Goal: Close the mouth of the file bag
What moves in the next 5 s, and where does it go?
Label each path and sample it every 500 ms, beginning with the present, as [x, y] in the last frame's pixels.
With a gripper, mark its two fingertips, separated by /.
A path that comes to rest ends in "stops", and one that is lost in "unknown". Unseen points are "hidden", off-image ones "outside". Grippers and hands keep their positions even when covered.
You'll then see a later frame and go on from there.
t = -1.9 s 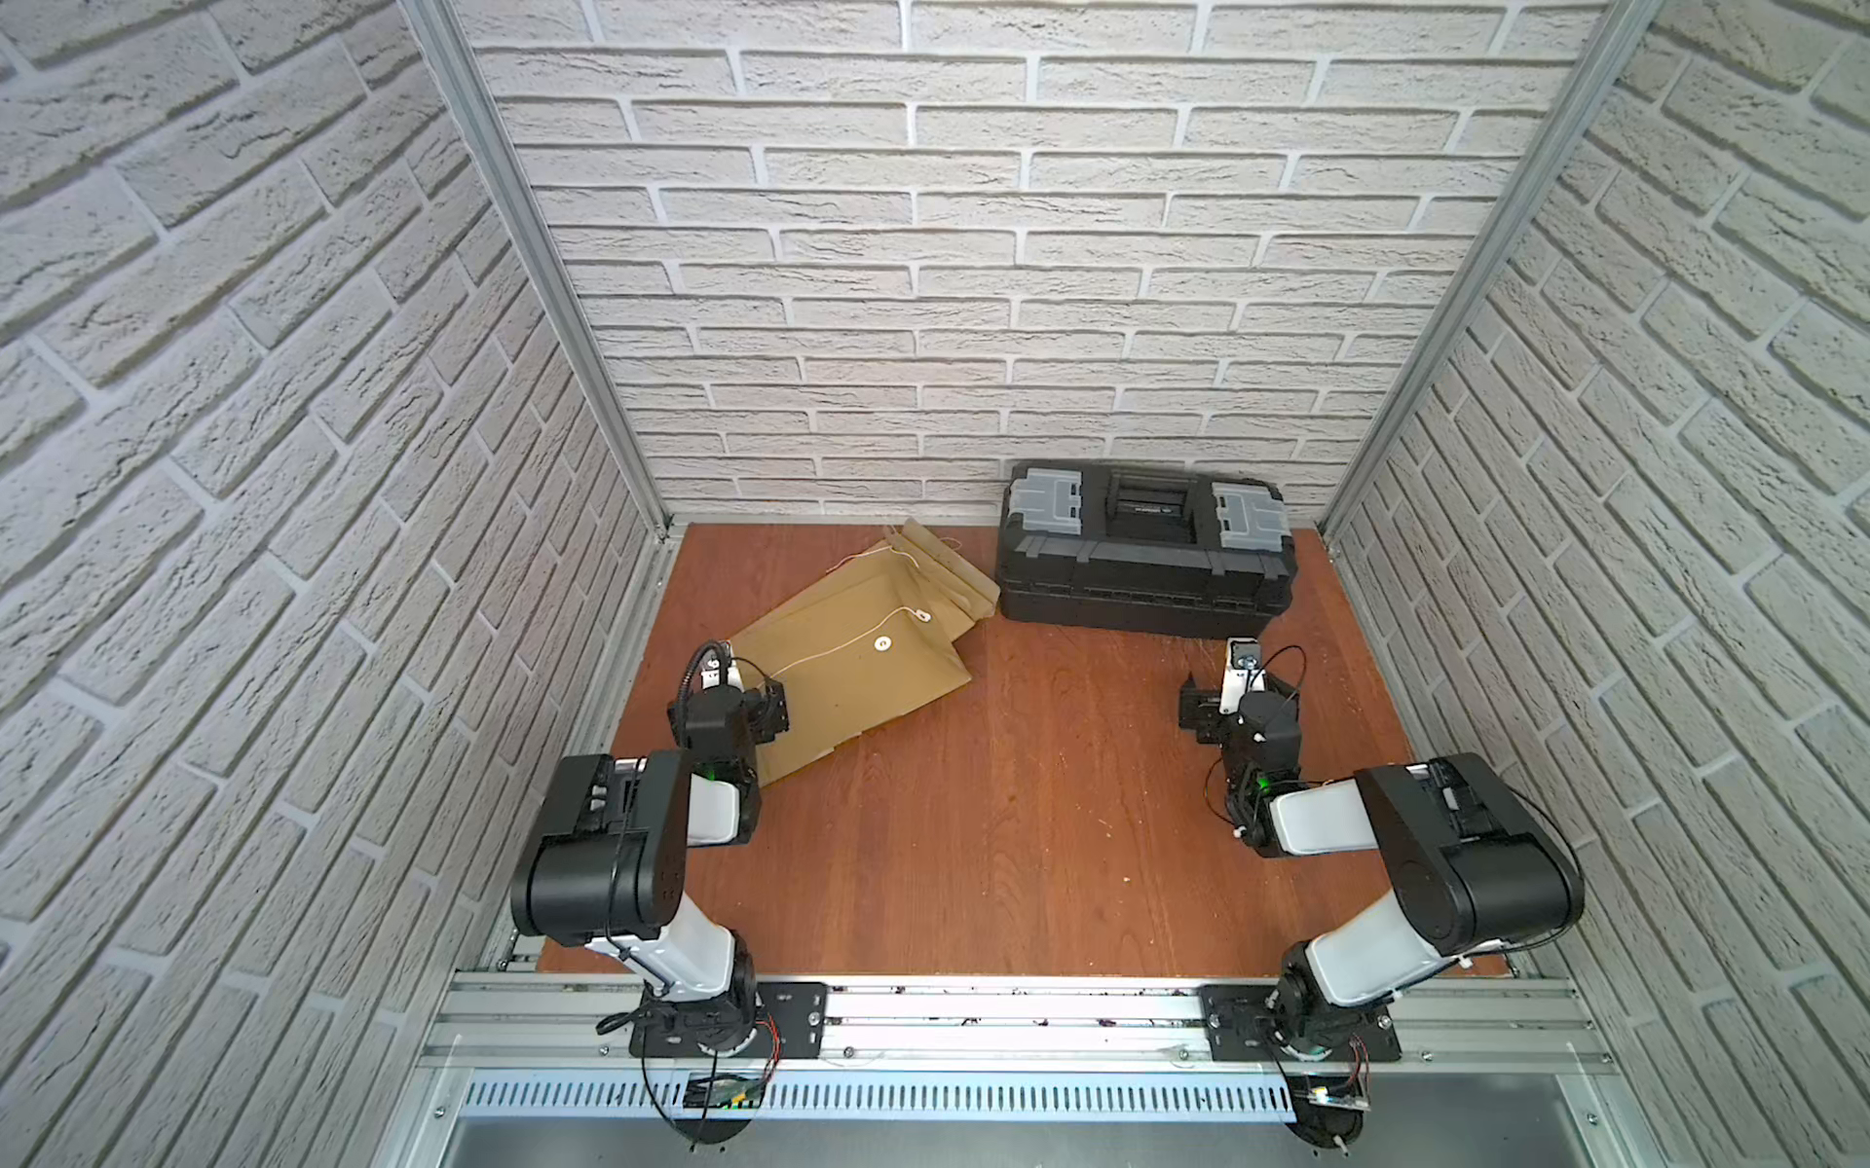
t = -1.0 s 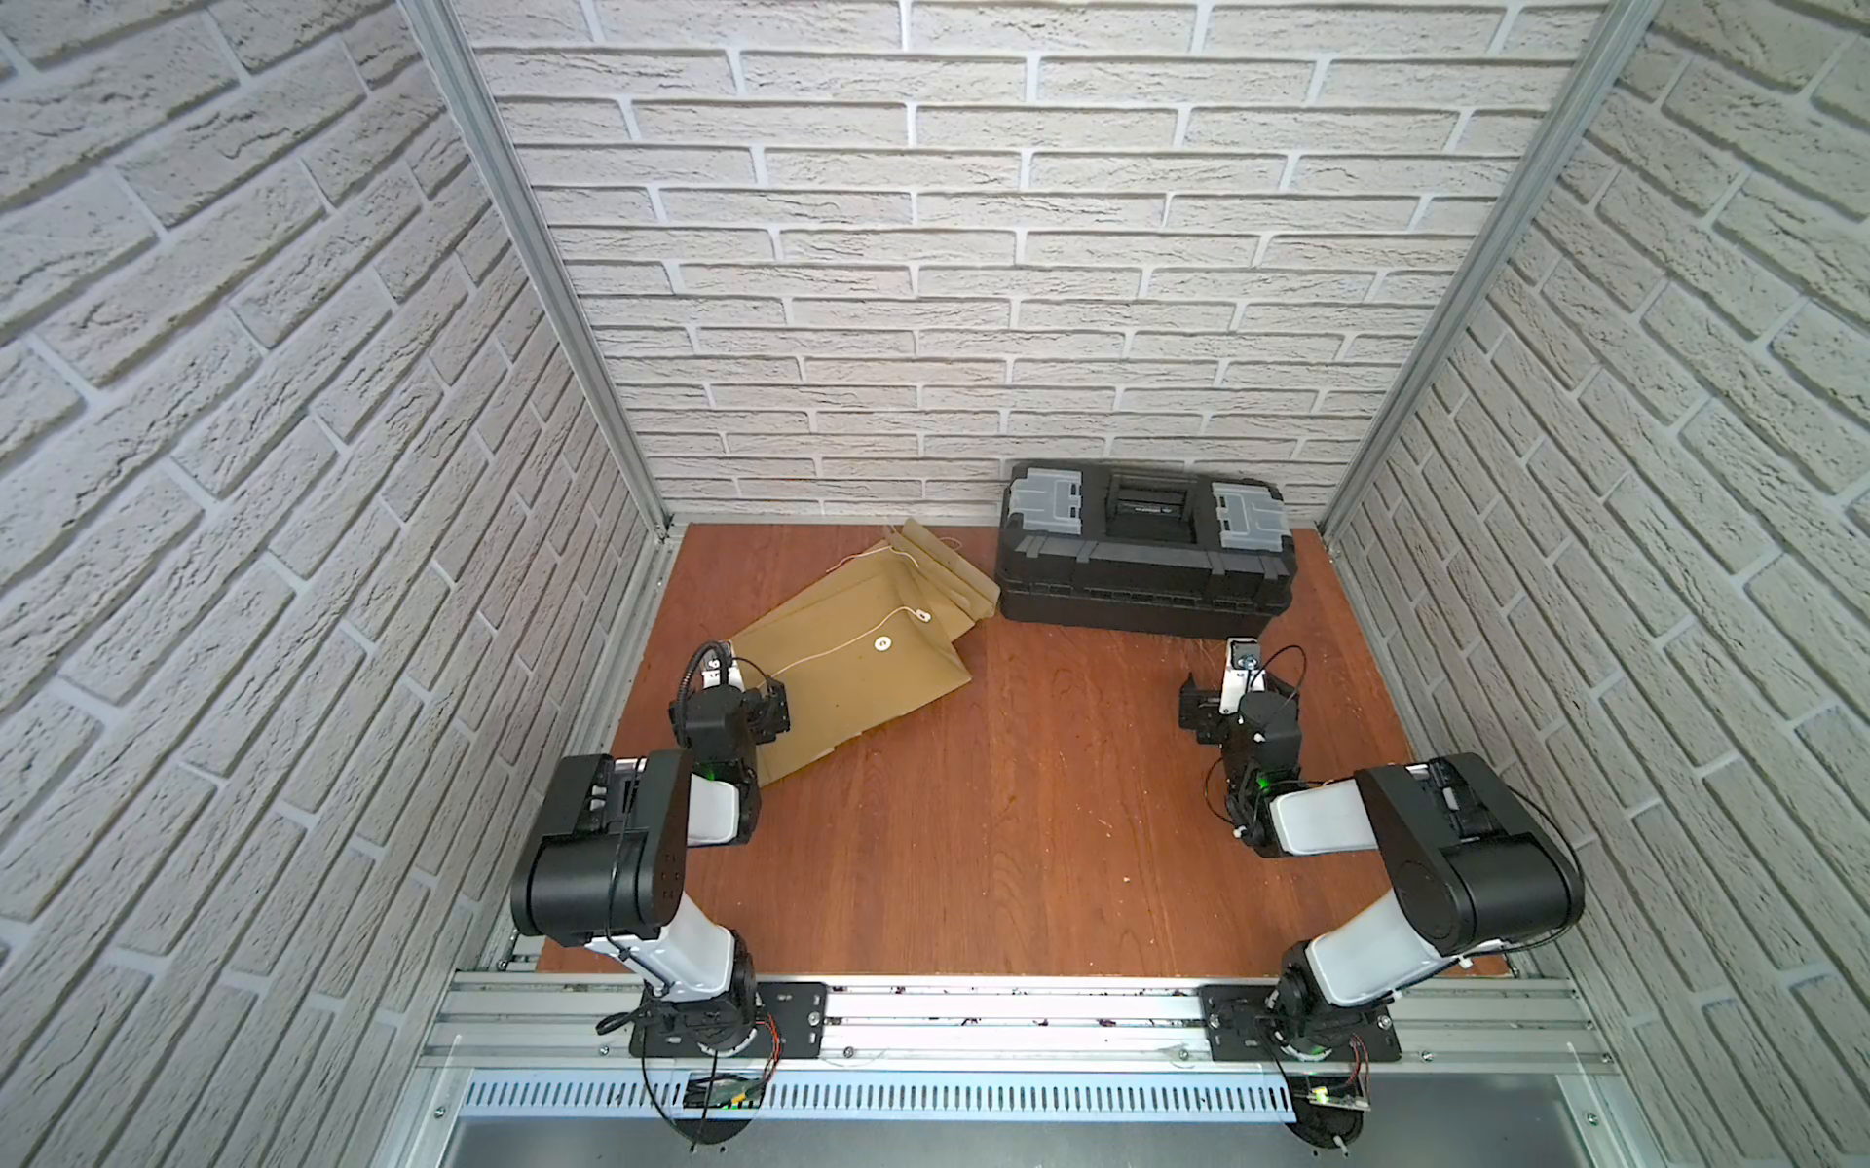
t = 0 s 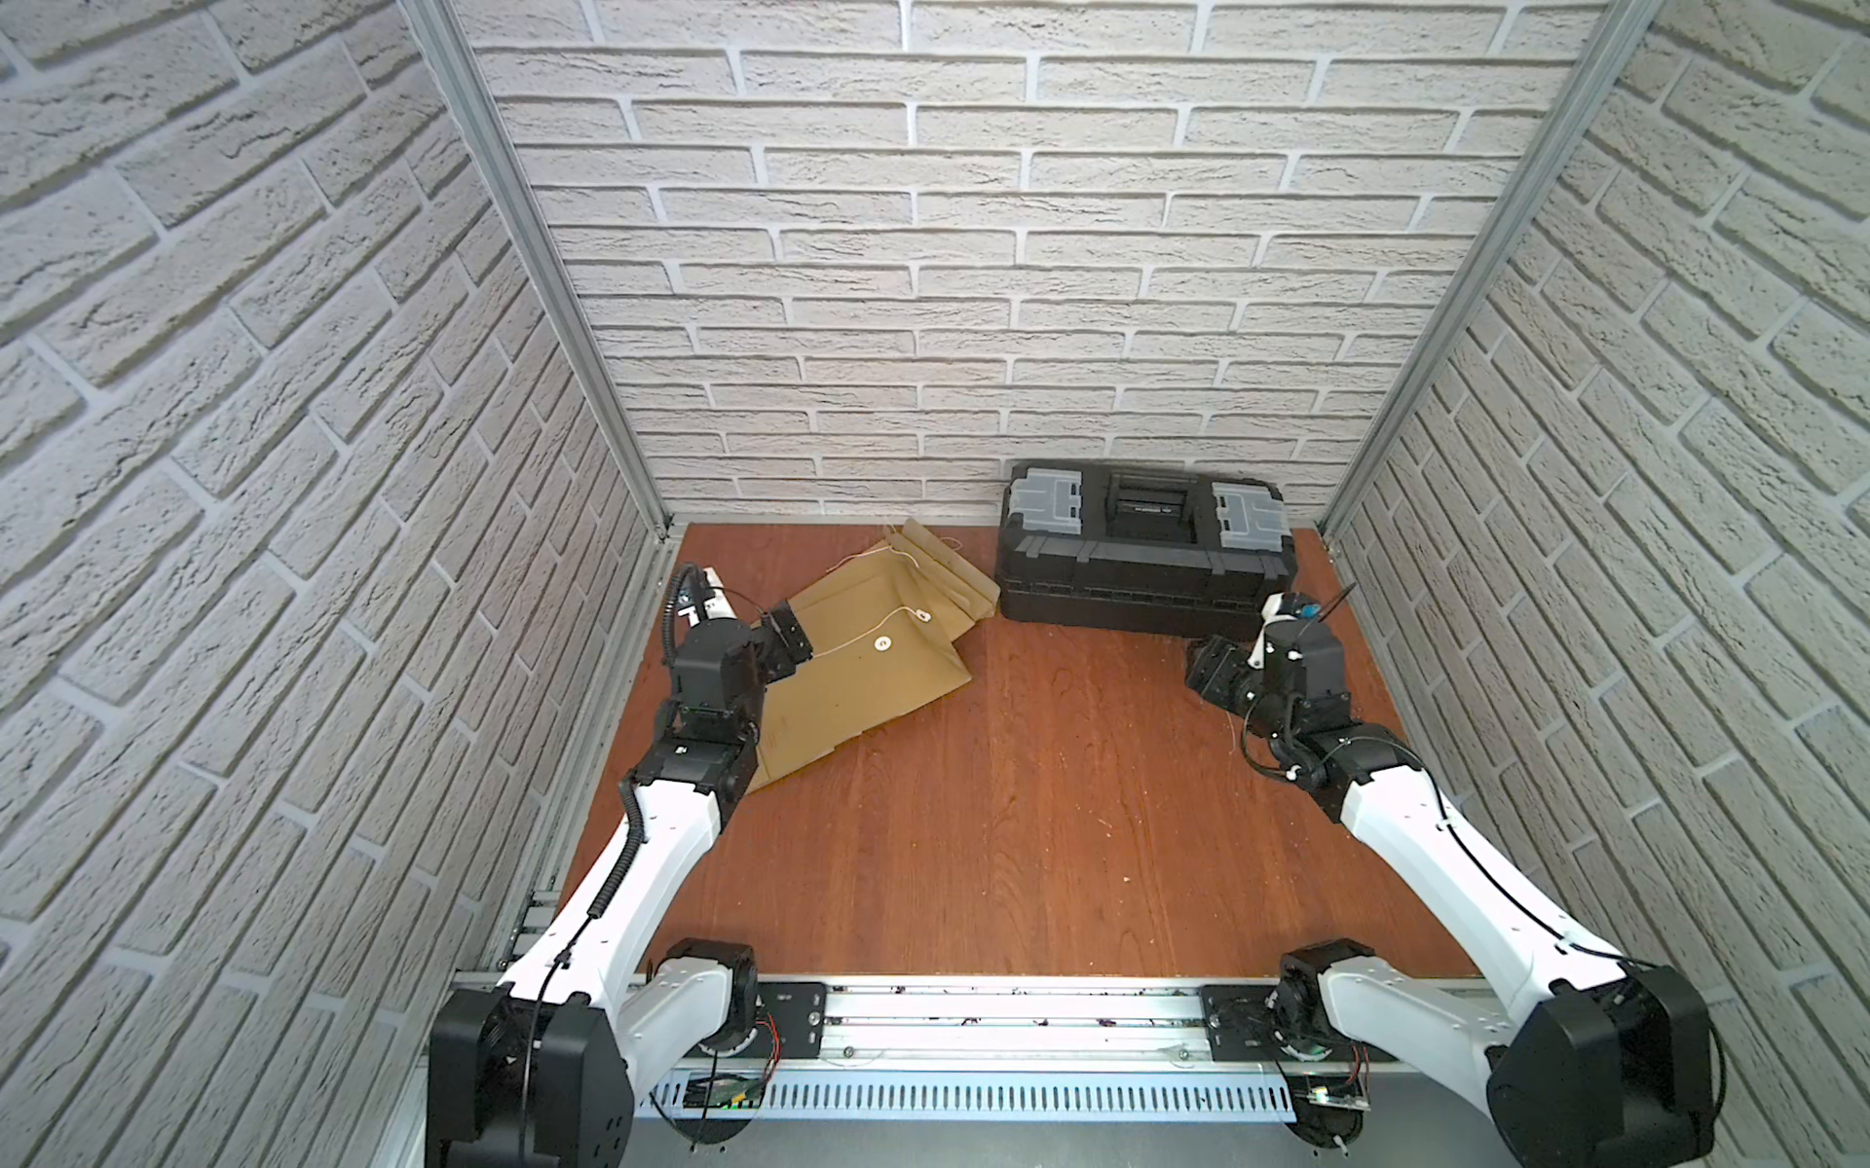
brown string-tie file bag: [833, 669] [833, 669] [833, 669] [868, 711] [903, 752] [938, 794] [956, 805] [975, 816] [993, 826] [1012, 714] [1028, 667]
robot's left gripper: [709, 632]/[782, 604] [782, 691]/[845, 668] [793, 678]/[851, 657] [785, 682]/[841, 661] [768, 637]/[829, 617] [814, 635]/[877, 624] [887, 709]/[944, 705] [912, 752]/[964, 747] [919, 752]/[969, 744] [815, 628]/[867, 615] [909, 603]/[953, 622]
robot's right gripper: [1189, 647]/[1234, 669] [979, 729]/[1018, 750] [906, 687]/[936, 717] [915, 682]/[919, 687] [917, 683]/[918, 683] [1032, 724]/[1033, 724] [1094, 741]/[1097, 742] [1064, 750]/[1079, 759] [1057, 752]/[1059, 754] [1054, 617]/[1054, 617] [1074, 608]/[1074, 608]

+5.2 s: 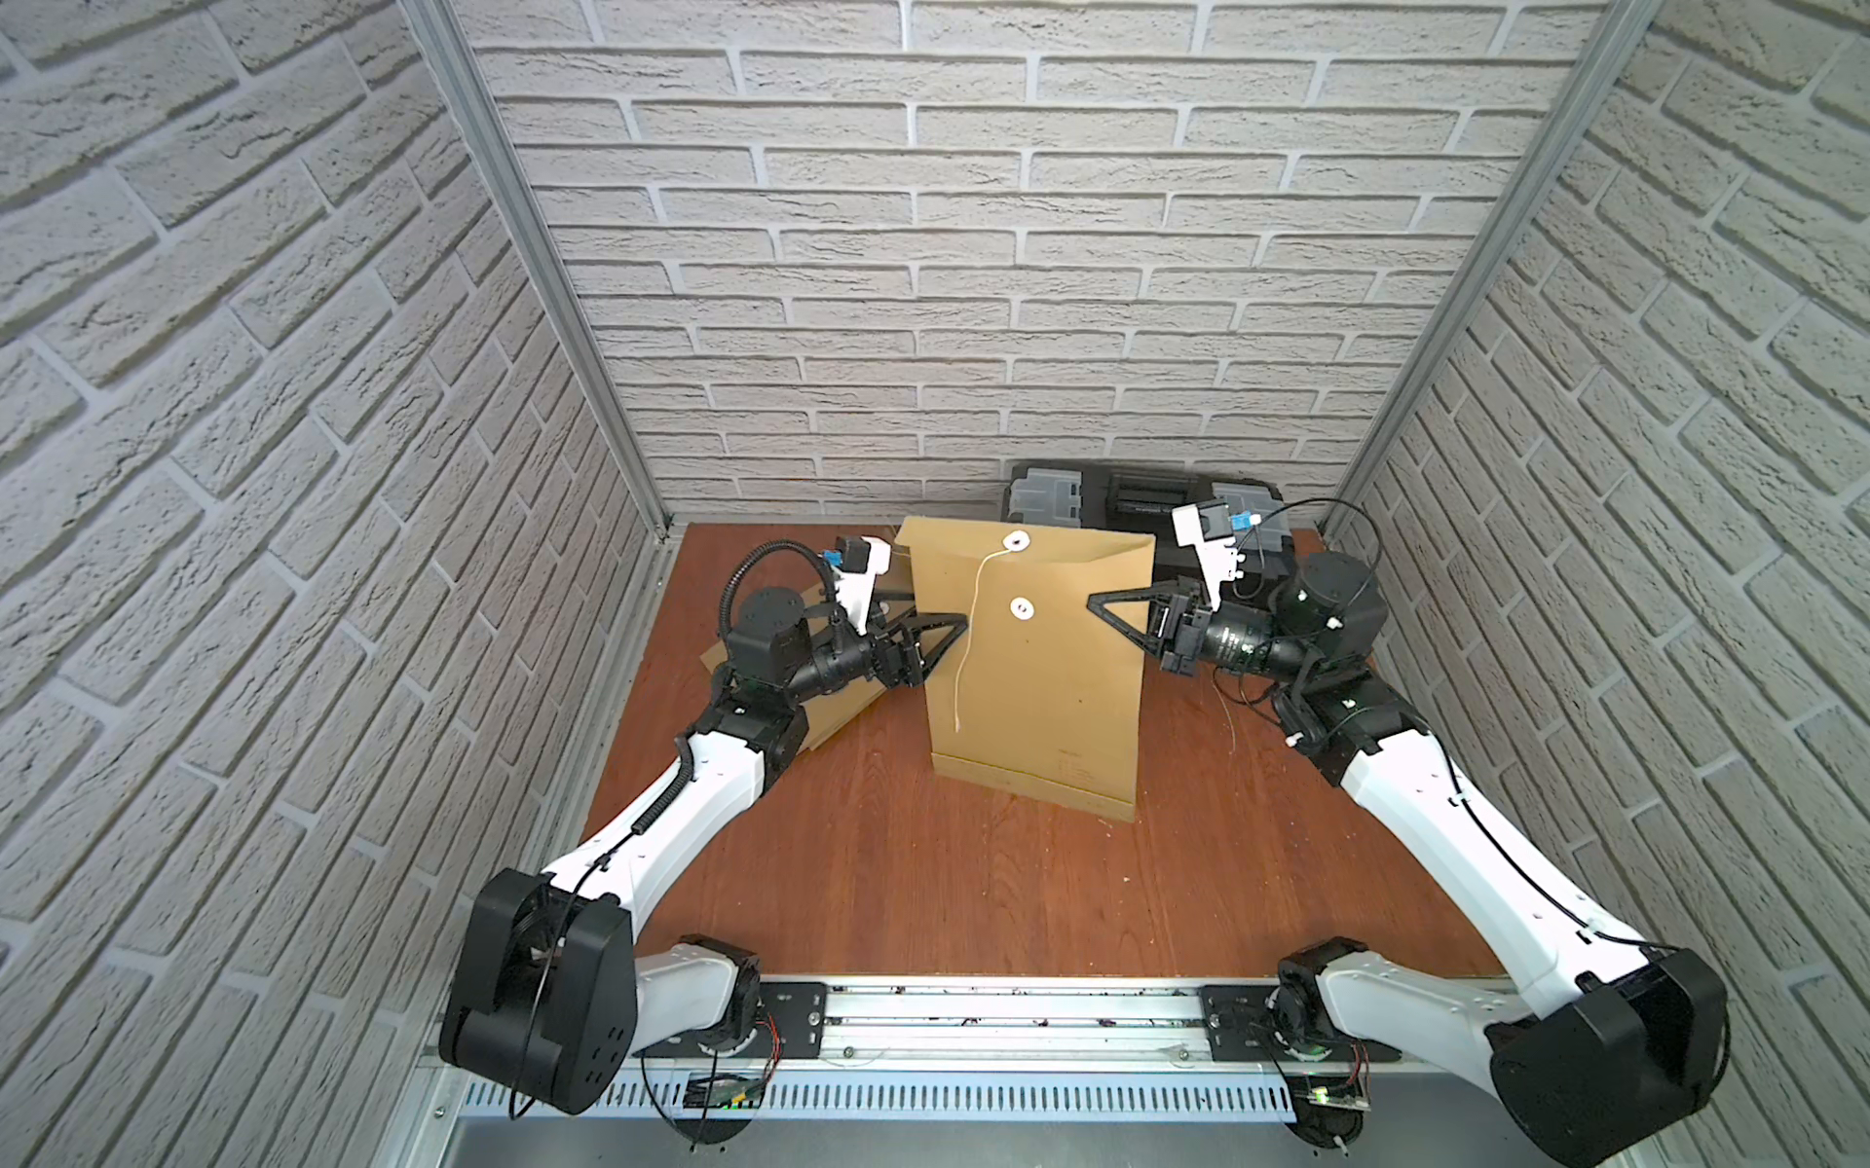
brown string-tie file bag: [1034, 666] [1041, 651] [1044, 636] [1024, 616] [1016, 599] [1036, 600] [1046, 610] [1055, 619] [1061, 611] stops
robot's left gripper: [930, 599]/[964, 623] [960, 611]/[973, 626] [971, 622]/[973, 624] [959, 616]/[960, 617] [973, 610]/[975, 611] [1007, 619]/[1009, 620] [1011, 629]/[1013, 631] [1018, 635]/[1021, 638] [1019, 628]/[1021, 631] [1017, 619]/[1020, 621] [1014, 614]/[1016, 616]
robot's right gripper: [1090, 601]/[1090, 601] [1117, 579]/[1117, 578] [1116, 576]/[1116, 575] [1119, 616]/[1136, 623] [1097, 668]/[1119, 666] [1050, 624]/[1077, 612] [1082, 621]/[1103, 615] [1079, 620]/[1108, 612] [1077, 627]/[1085, 625] [1075, 642]/[1076, 642] [1062, 658]/[1075, 653]

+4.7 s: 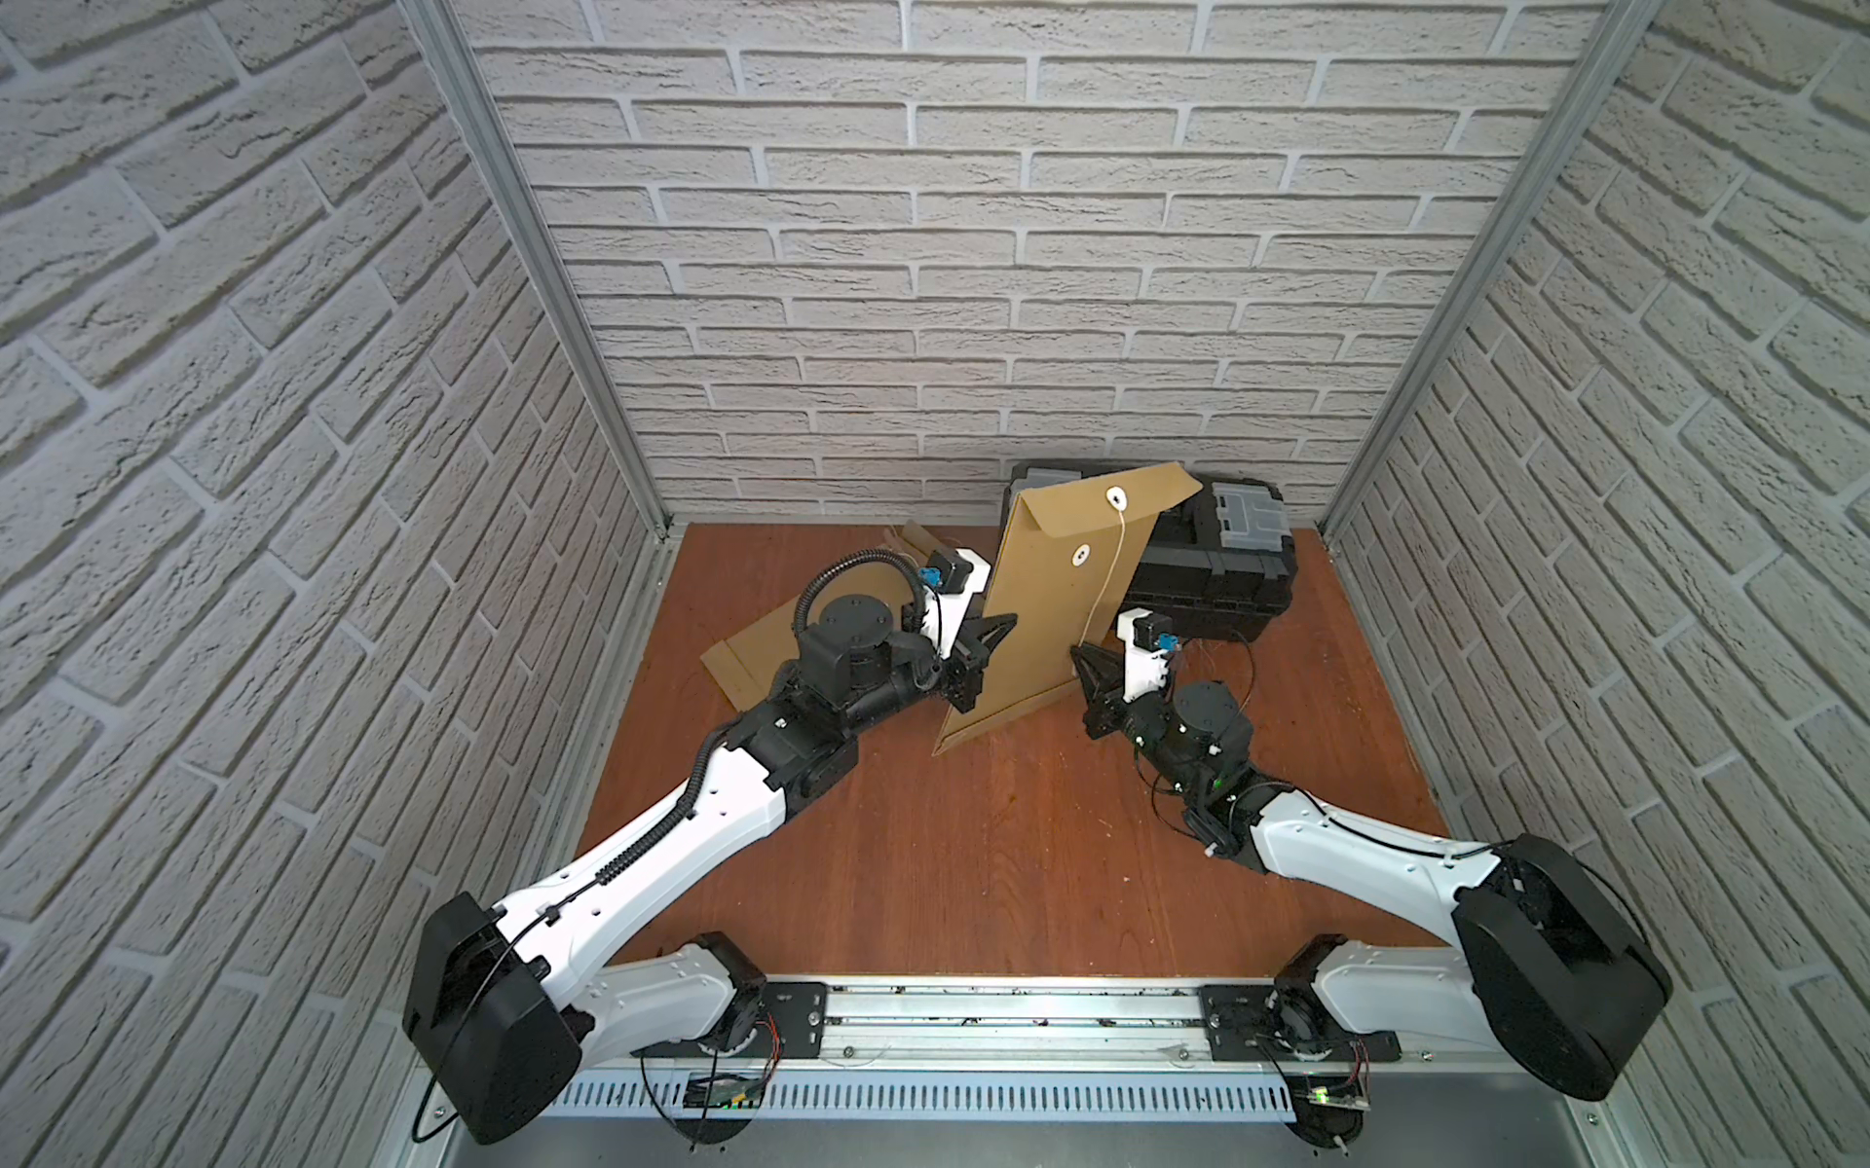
brown string-tie file bag: [1061, 599] [1062, 595] [1062, 594] [1058, 604] [1052, 631] [1061, 642] [1062, 630] [1052, 619] [1025, 611] [1015, 607] [1008, 607]
robot's left gripper: [1013, 617]/[1016, 620] [1016, 611]/[1018, 613] [1016, 612]/[1019, 615] [1011, 616]/[1014, 618] [1008, 637]/[1010, 639] [1015, 652]/[1017, 654] [1016, 644]/[1017, 646] [1013, 640]/[1014, 642] [979, 619]/[980, 620] [957, 610]/[959, 610] [955, 609]/[957, 610]
robot's right gripper: [1071, 651]/[1078, 649] [1058, 662]/[1071, 657] [1064, 654]/[1068, 653] [1050, 673]/[1050, 673] [989, 718]/[989, 717] [968, 749]/[968, 749] [974, 734]/[974, 733] [997, 716]/[997, 715] [1040, 704]/[1041, 704] [1073, 684]/[1073, 683] [1092, 664]/[1092, 663]

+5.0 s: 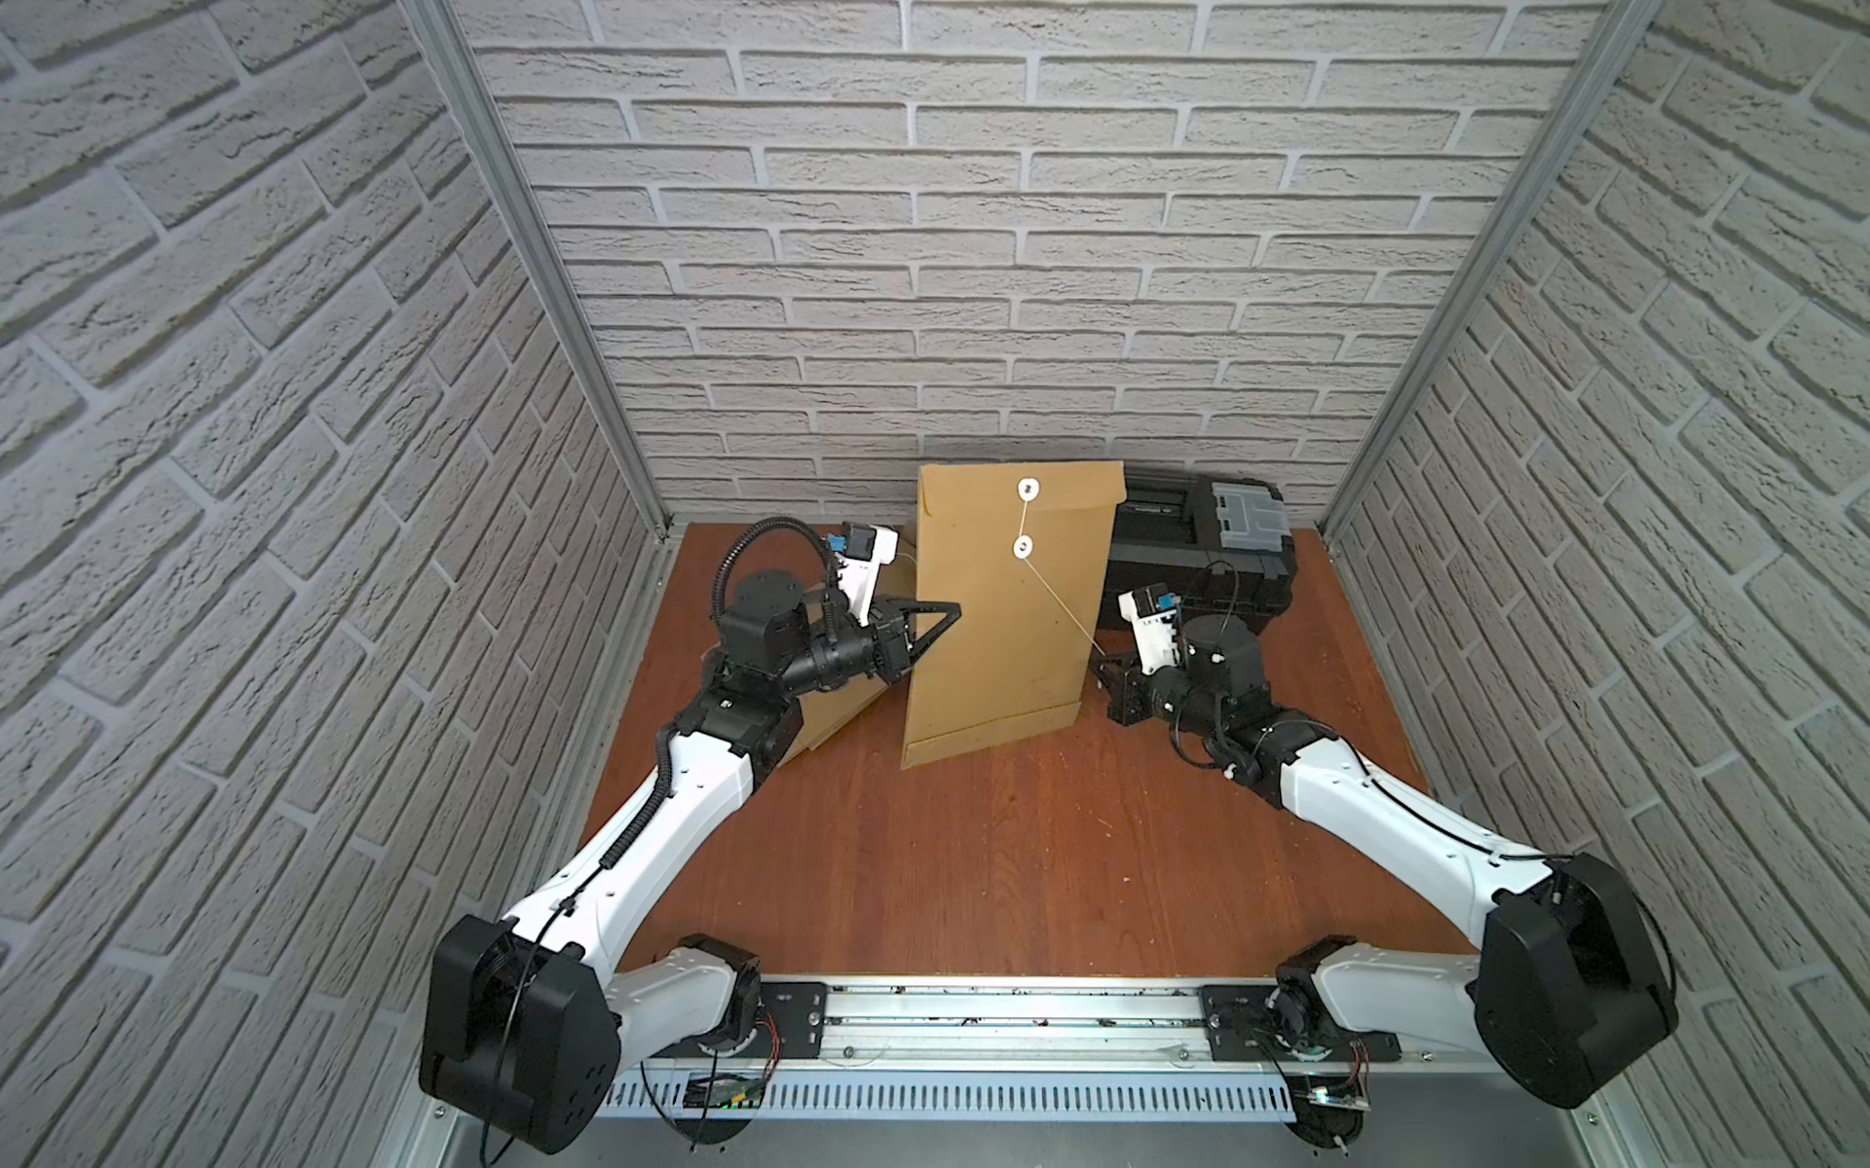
brown string-tie file bag: [1008, 607] [1011, 619] [1013, 632] [1019, 648] [1041, 672] [1047, 684] [1043, 693] [1041, 704] [1043, 713] stops
robot's left gripper: [955, 609]/[957, 610] [957, 615]/[959, 616] [960, 626]/[962, 627] [968, 645]/[970, 646] [993, 670]/[994, 672] [1005, 688]/[1007, 689] [1004, 689]/[1006, 690] [1006, 695]/[1007, 696] stops
robot's right gripper: [1092, 664]/[1092, 663] [1113, 663]/[1113, 663] [1126, 650]/[1127, 650] [1174, 601]/[1175, 601] [1202, 552]/[1203, 552] [1189, 542]/[1190, 542] [1161, 567]/[1162, 567] [1153, 571]/[1154, 571] stops

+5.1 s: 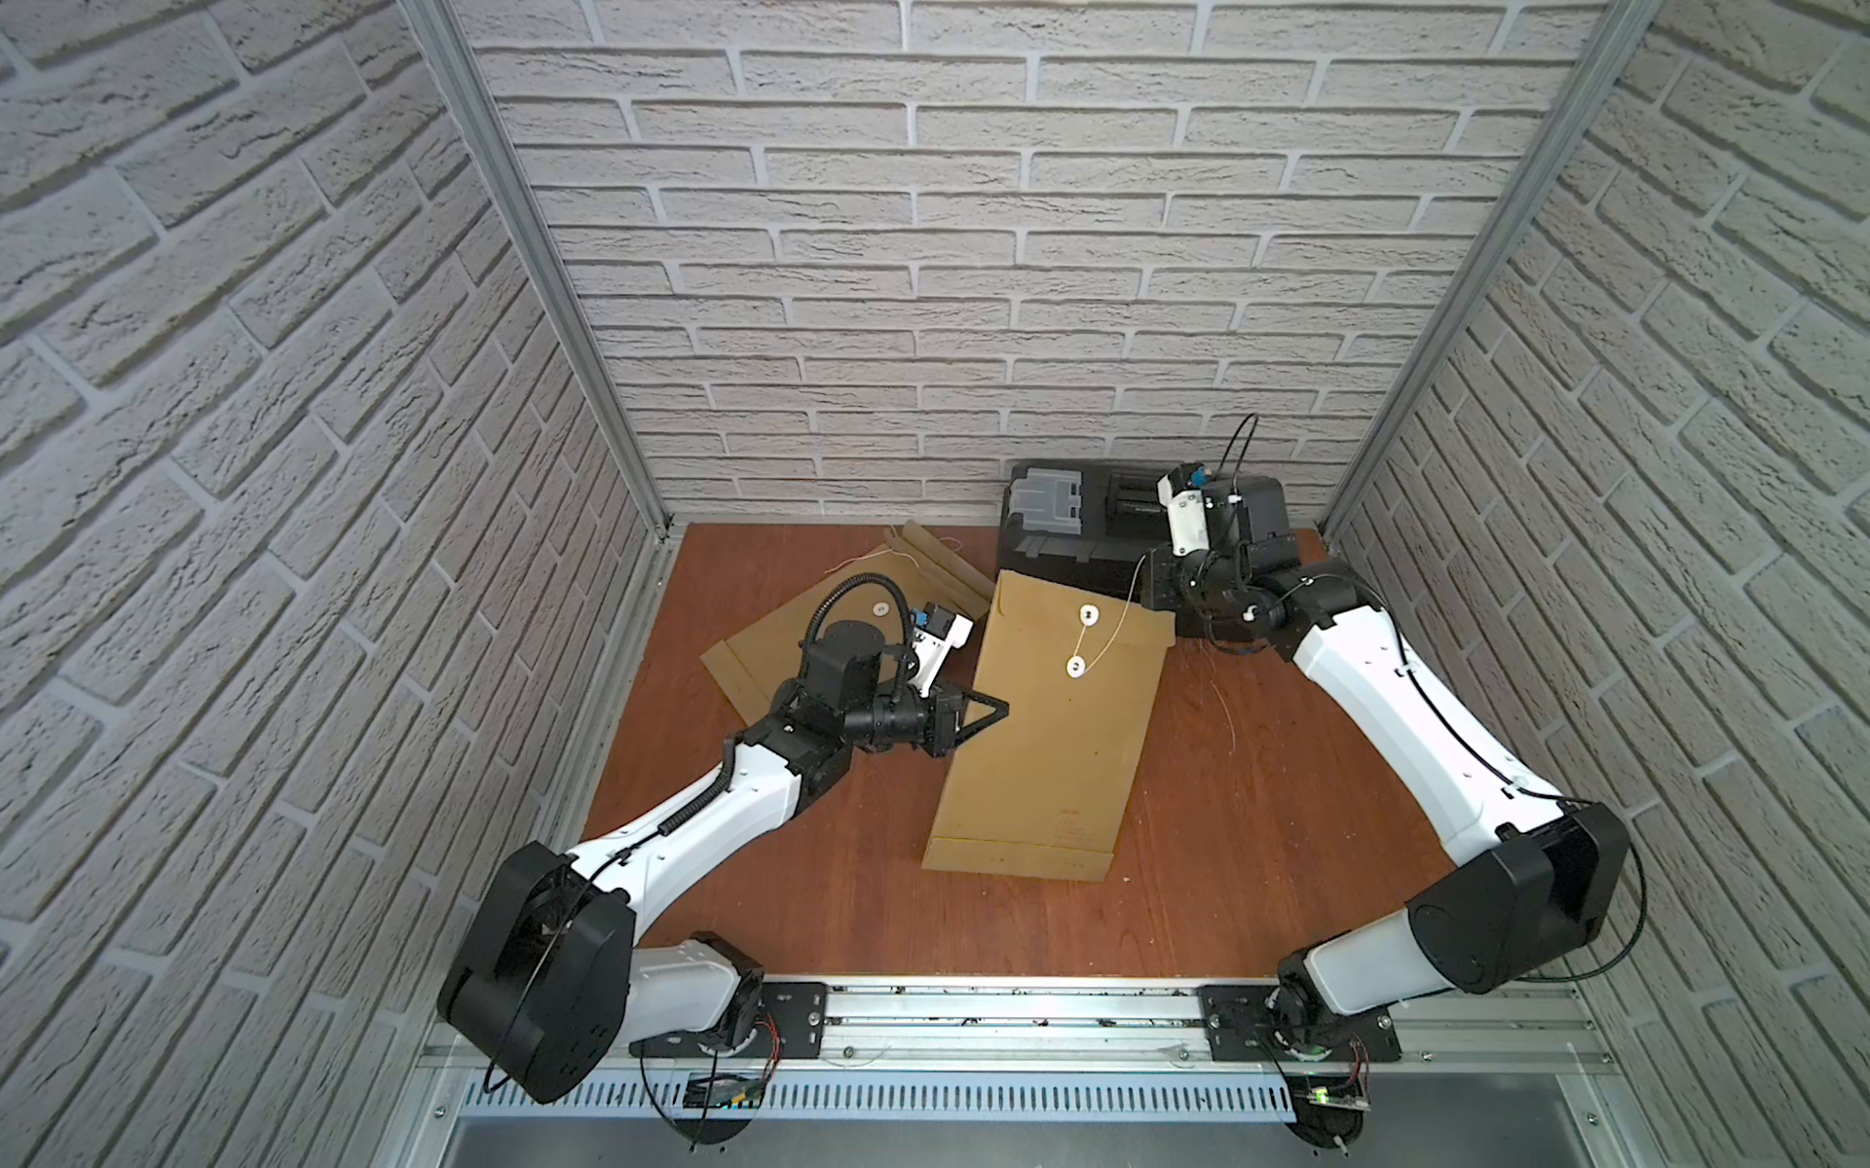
robot's right gripper: [1145, 566]/[1145, 566] [1140, 546]/[1140, 546] [1148, 560]/[1149, 560] [1127, 539]/[1128, 539] [1056, 554]/[1057, 554] [1037, 630]/[1038, 630] [1066, 659]/[1066, 659] [1082, 645]/[1083, 644] [1070, 694]/[1071, 694] [1100, 682]/[1101, 682] [1136, 634]/[1137, 634]

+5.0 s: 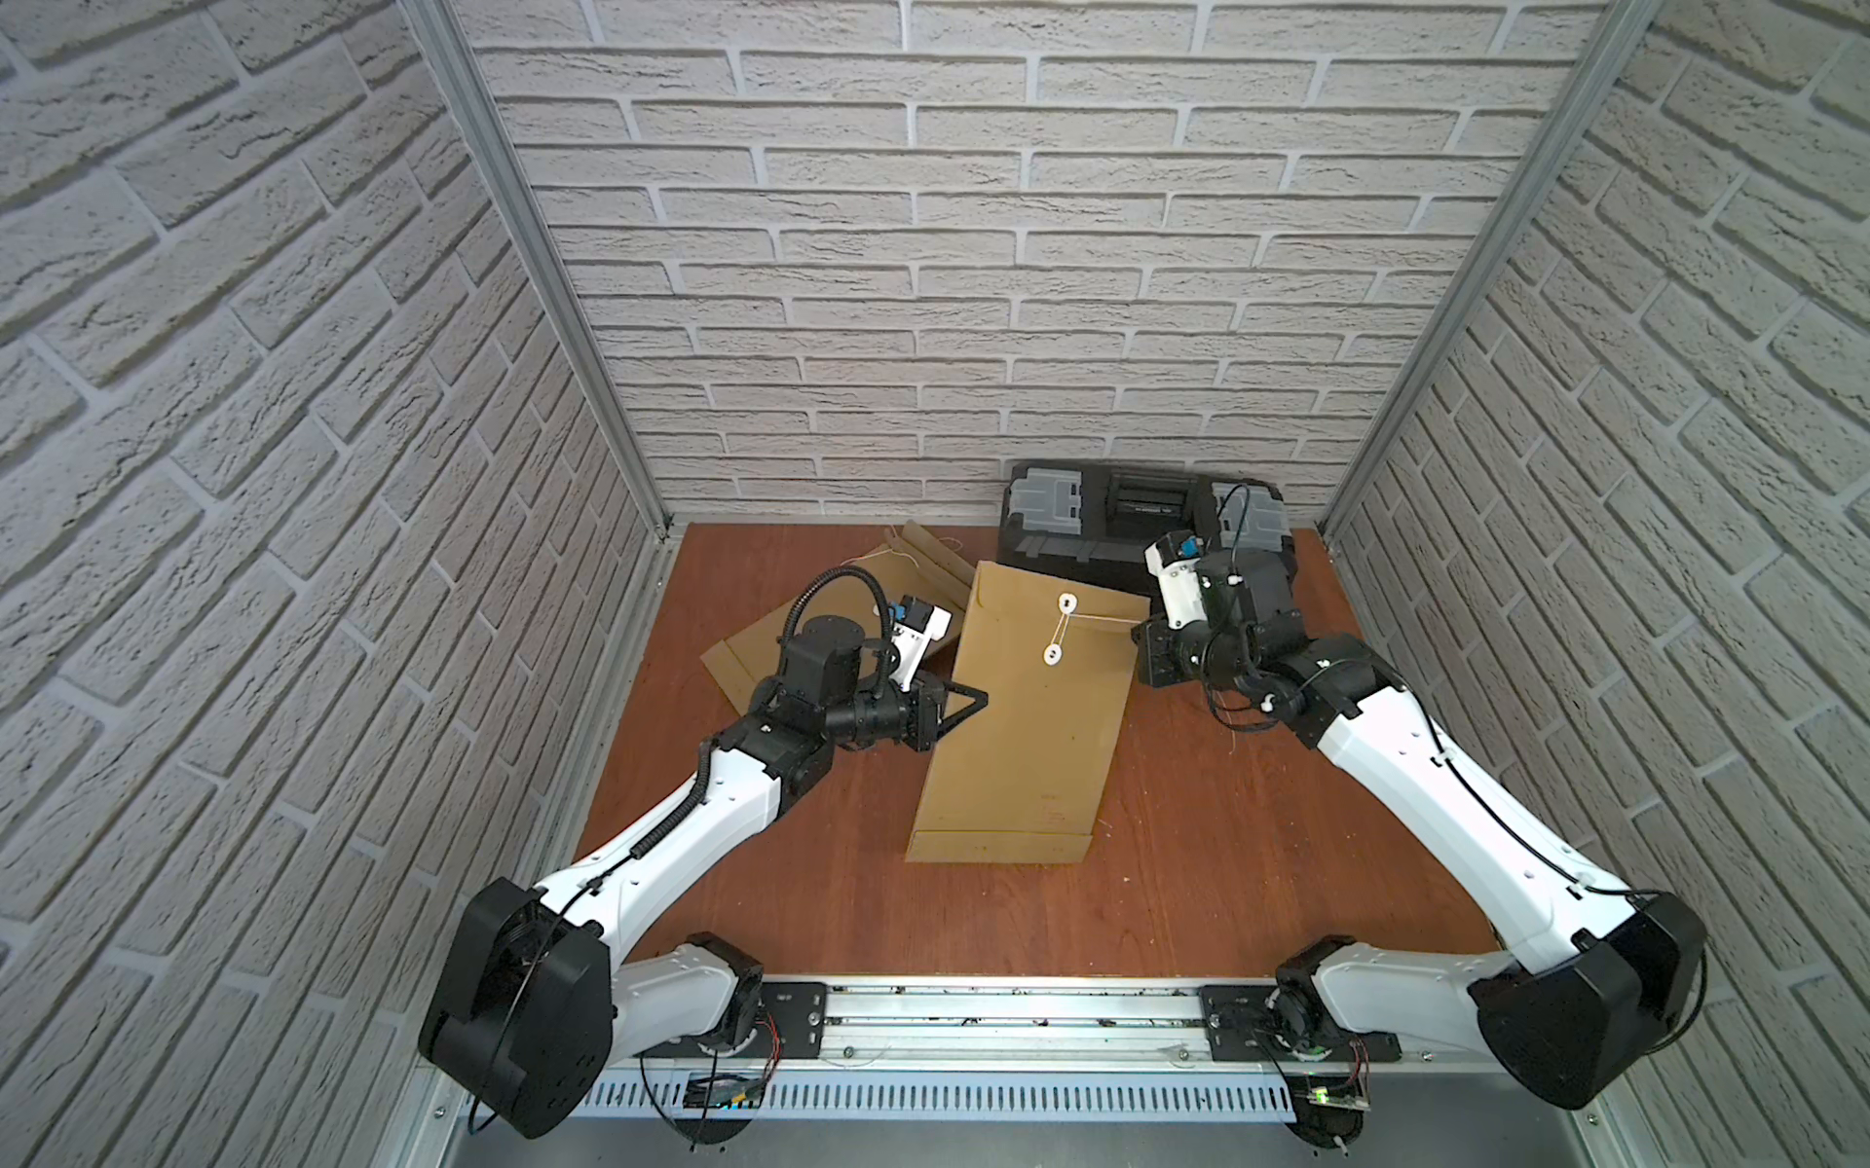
robot's right gripper: [1136, 634]/[1137, 634] [1137, 600]/[1138, 600] [1094, 567]/[1095, 567] [1108, 595]/[1109, 595] [1046, 619]/[1047, 618] [1052, 663]/[1052, 663] [1082, 675]/[1085, 674] [1079, 677]/[1086, 676] [1094, 670]/[1095, 670] [1112, 655]/[1113, 655] [1114, 608]/[1115, 608]

